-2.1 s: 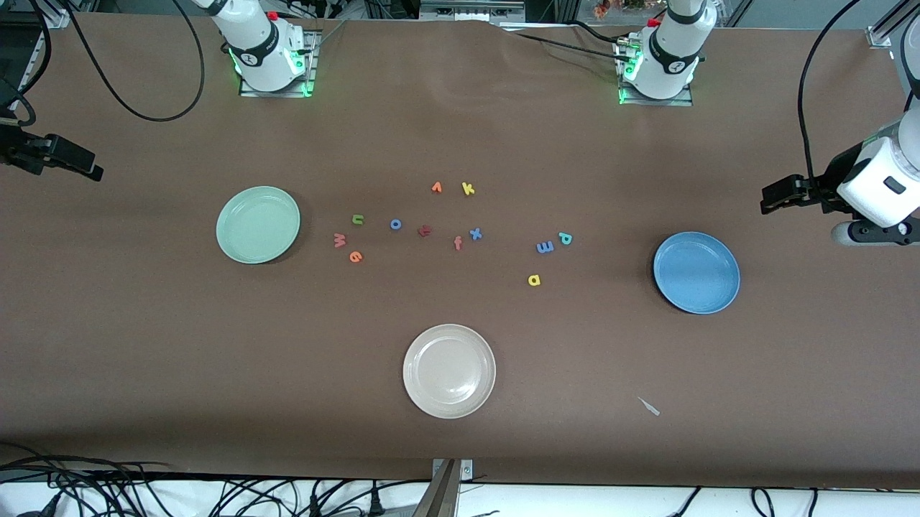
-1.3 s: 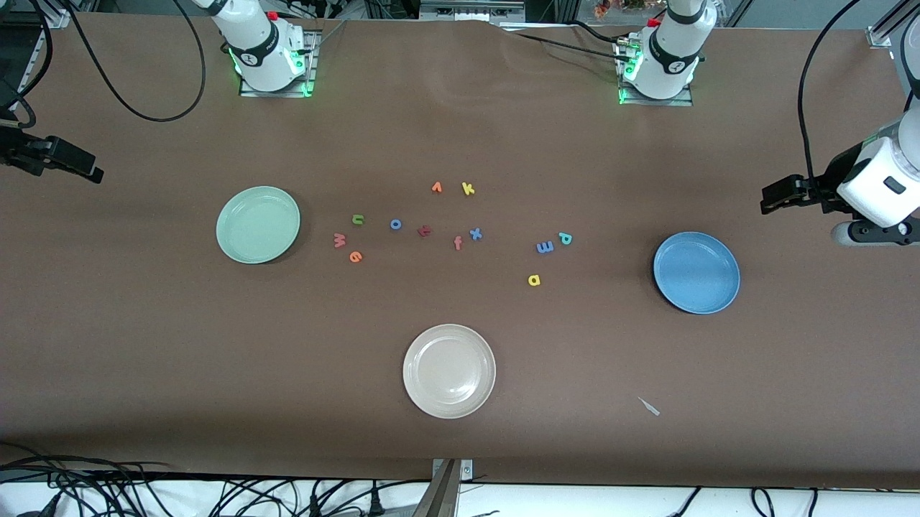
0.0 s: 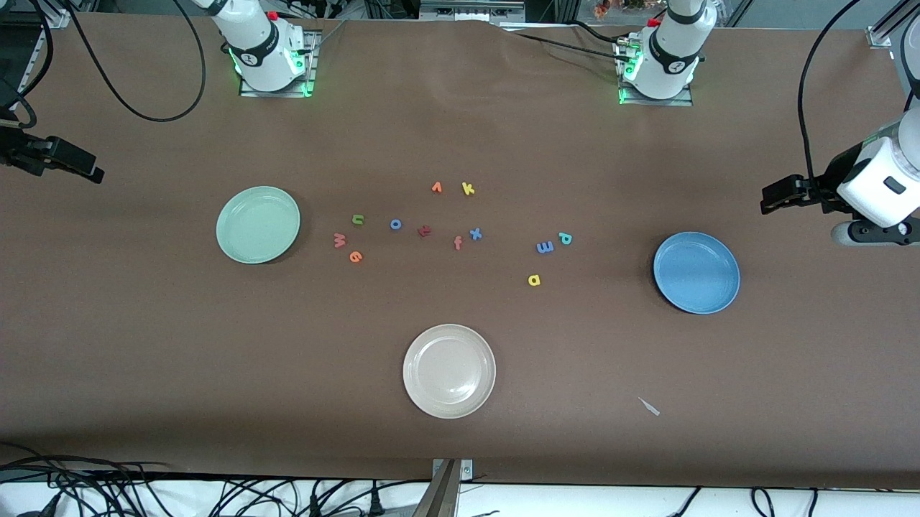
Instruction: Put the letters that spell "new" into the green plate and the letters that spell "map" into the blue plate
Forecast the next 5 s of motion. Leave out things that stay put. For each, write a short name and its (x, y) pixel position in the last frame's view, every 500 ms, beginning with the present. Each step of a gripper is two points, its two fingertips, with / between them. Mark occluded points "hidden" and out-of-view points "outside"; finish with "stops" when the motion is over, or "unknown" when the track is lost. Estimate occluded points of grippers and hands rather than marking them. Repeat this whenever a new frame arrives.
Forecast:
robot's left gripper: (763, 208)/(820, 207) (763, 208)/(820, 207) (763, 208)/(820, 207) (763, 208)/(820, 207) (763, 208)/(820, 207) (763, 208)/(820, 207) (763, 208)/(820, 207) (763, 208)/(820, 207) (763, 208)/(820, 207) (771, 208)/(829, 207) (745, 204)/(800, 205)
robot's right gripper: (45, 171)/(99, 178) (49, 172)/(103, 178) (49, 172)/(103, 178) (49, 172)/(103, 178) (49, 172)/(103, 178) (49, 172)/(103, 178) (49, 172)/(103, 178) (48, 172)/(102, 178) (60, 177)/(113, 183) (102, 198)/(150, 202) (156, 232)/(200, 244)

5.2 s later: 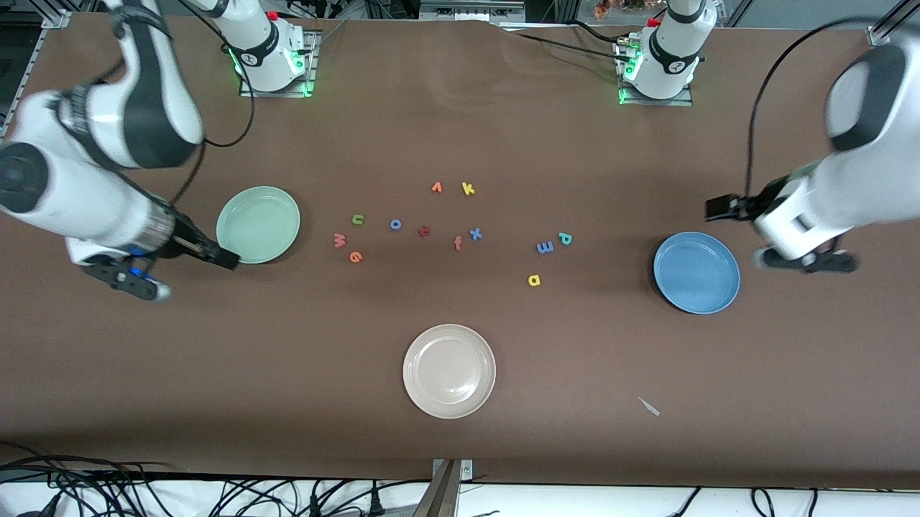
orange letter e: (355, 257) (355, 257) (355, 257) (355, 257) hidden hidden hidden hidden (262, 221) hidden hidden
robot's left gripper: (709, 216)/(761, 219) (615, 268)/(656, 274) (583, 270)/(624, 269) (555, 250)/(591, 242) (558, 242)/(590, 229) (549, 235)/(575, 224) (555, 234)/(566, 229) (558, 233)/(562, 231) (601, 228)/(605, 227) (697, 252)/(701, 253) (679, 260)/(700, 266)
robot's right gripper: (193, 243)/(234, 262) (297, 261)/(320, 294) (343, 245)/(356, 277) (347, 242)/(359, 272) (351, 248)/(359, 267) (354, 256)/(358, 265) (307, 249)/(313, 258) (256, 233)/(264, 241) (251, 213)/(268, 229) (267, 211)/(303, 220) (279, 228)/(317, 223)

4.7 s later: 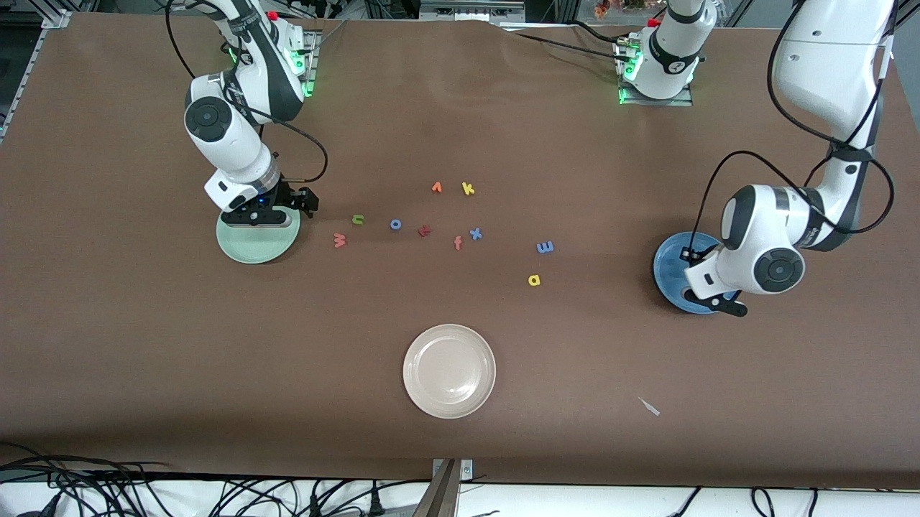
coral red letter w: (339, 240) (339, 240) hidden hidden hidden (339, 244) hidden hidden hidden hidden (277, 213)
robot's left gripper: (694, 259)/(701, 260) (649, 260)/(681, 264) (569, 260)/(605, 254) (534, 248)/(568, 237) (526, 247)/(559, 235) (530, 248)/(553, 242) (533, 250)/(551, 245) (543, 254)/(558, 250) (633, 270)/(650, 270) (688, 268)/(708, 274) (627, 267)/(665, 277)
robot's right gripper: (271, 215)/(309, 216) (297, 235)/(335, 227) (313, 247)/(345, 240) (322, 248)/(352, 241) (332, 248)/(345, 245) (327, 249)/(338, 246) (270, 226)/(281, 226) (268, 218)/(278, 218) (257, 222)/(290, 223) (307, 210)/(342, 215) (334, 214)/(365, 218)

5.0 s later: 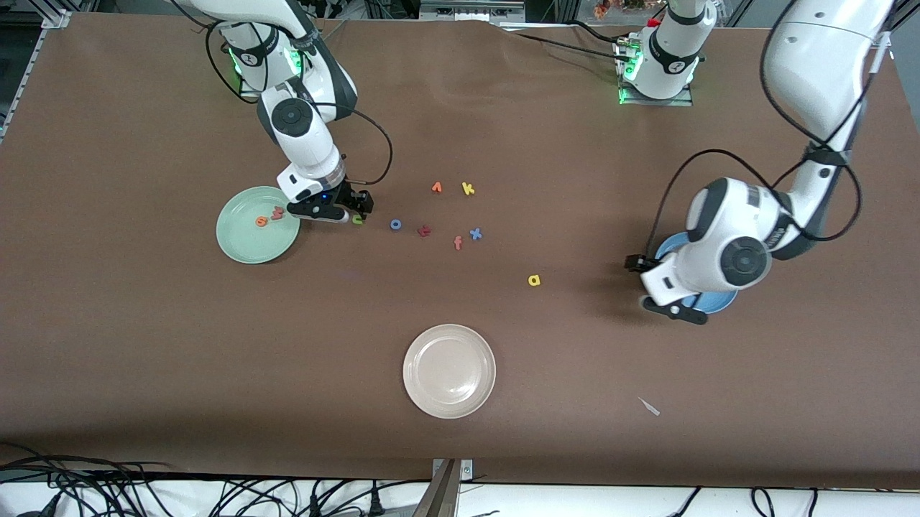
green letter n: (358, 220) hidden hidden hidden hidden hidden hidden hidden (249, 221) stops
yellow letter a: (535, 280) hidden hidden hidden hidden hidden hidden hidden hidden (704, 269) (704, 269)
robot's left gripper: (634, 268)/(672, 279) (557, 273)/(595, 280) (517, 268)/(554, 273) (519, 275)/(556, 276) (516, 279)/(545, 277) (527, 283)/(538, 282) (585, 284)/(597, 285) (677, 268)/(688, 273) (698, 260)/(724, 275) (736, 262)/(777, 276) (806, 263)/(858, 269)
robot's right gripper: (332, 213)/(363, 217) (343, 217)/(371, 221) (348, 221)/(369, 224) (354, 224)/(364, 225) (301, 220)/(311, 221) (237, 216)/(248, 216) (232, 217)/(251, 218) (209, 223)/(248, 224) (164, 221)/(209, 223) (117, 198)/(169, 199) (59, 180)/(114, 183)

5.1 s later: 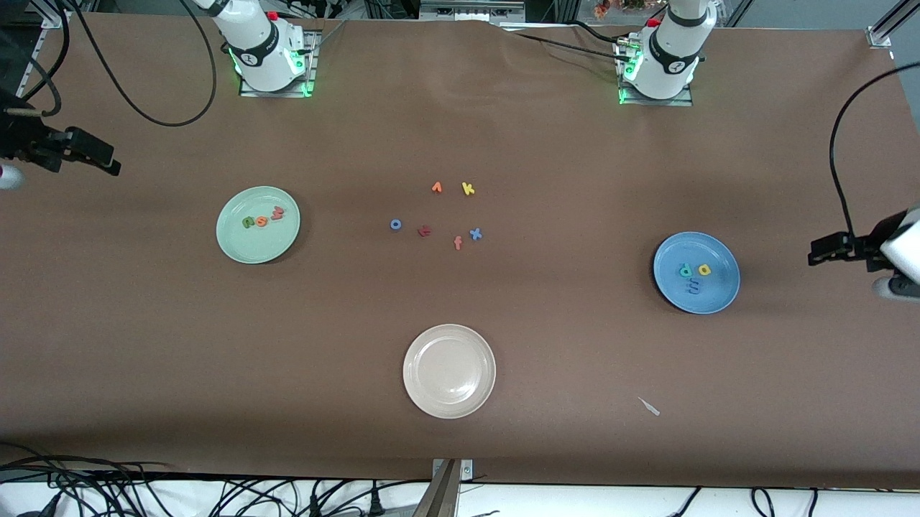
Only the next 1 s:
robot's left gripper: (811, 259)/(866, 265) (798, 185)/(858, 194) (781, 174)/(838, 185)

